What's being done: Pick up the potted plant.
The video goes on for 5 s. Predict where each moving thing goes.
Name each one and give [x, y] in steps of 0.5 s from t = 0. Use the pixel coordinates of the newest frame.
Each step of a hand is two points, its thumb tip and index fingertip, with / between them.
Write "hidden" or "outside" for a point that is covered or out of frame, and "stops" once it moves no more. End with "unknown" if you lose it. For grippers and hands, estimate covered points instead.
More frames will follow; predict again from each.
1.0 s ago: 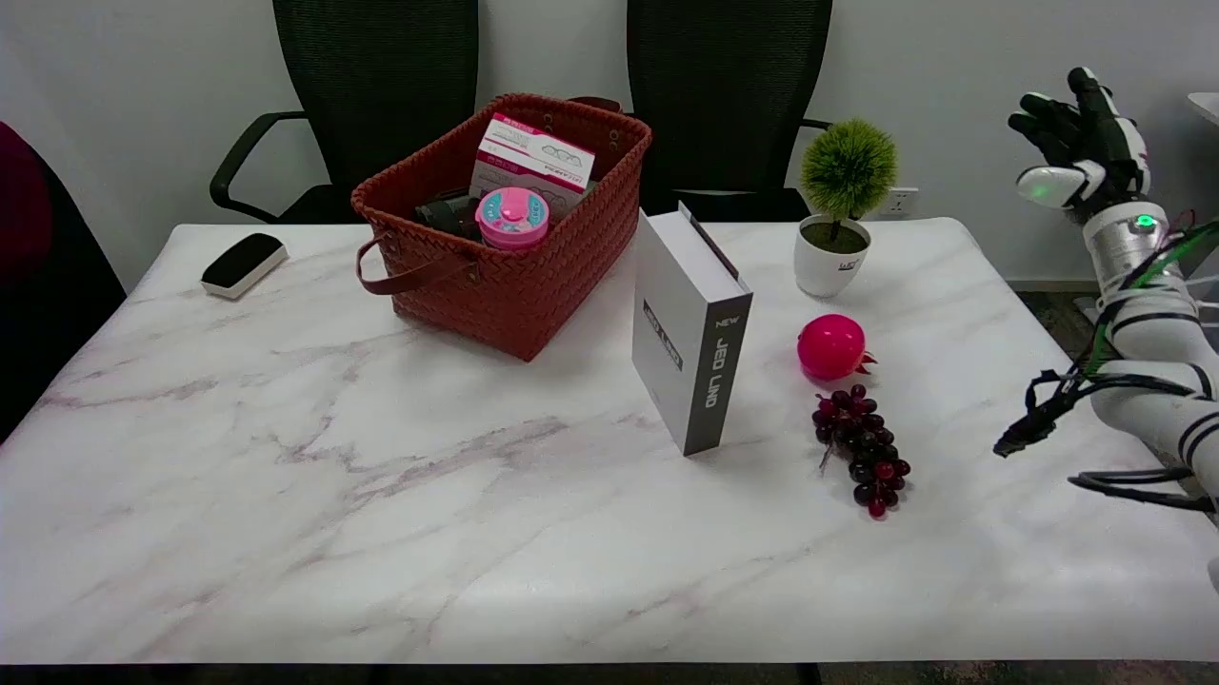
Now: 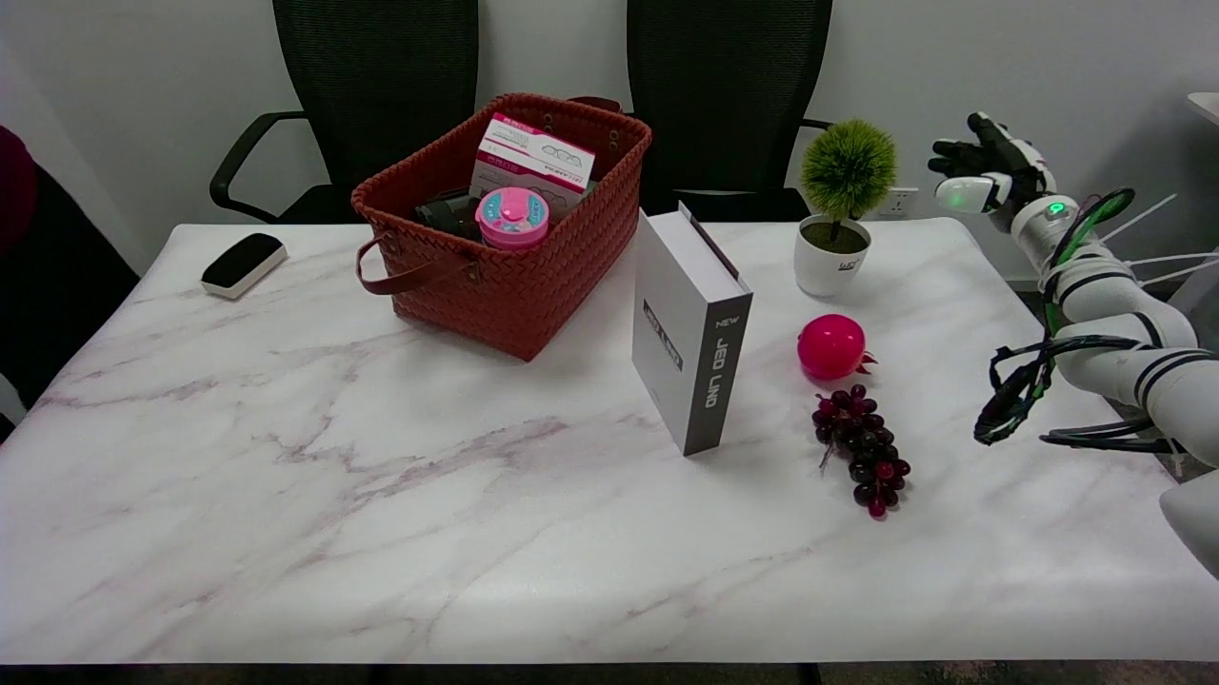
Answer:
black and white robot hand: [937, 194]/[973, 118] [897, 223]/[928, 160] [876, 240]/[907, 186] [852, 254]/[886, 202] [822, 264]/[867, 212] [803, 271]/[854, 217] [806, 272]/[849, 222] [812, 273]/[843, 229] [814, 268]/[843, 231] [818, 265]/[847, 229] [825, 251]/[854, 215]

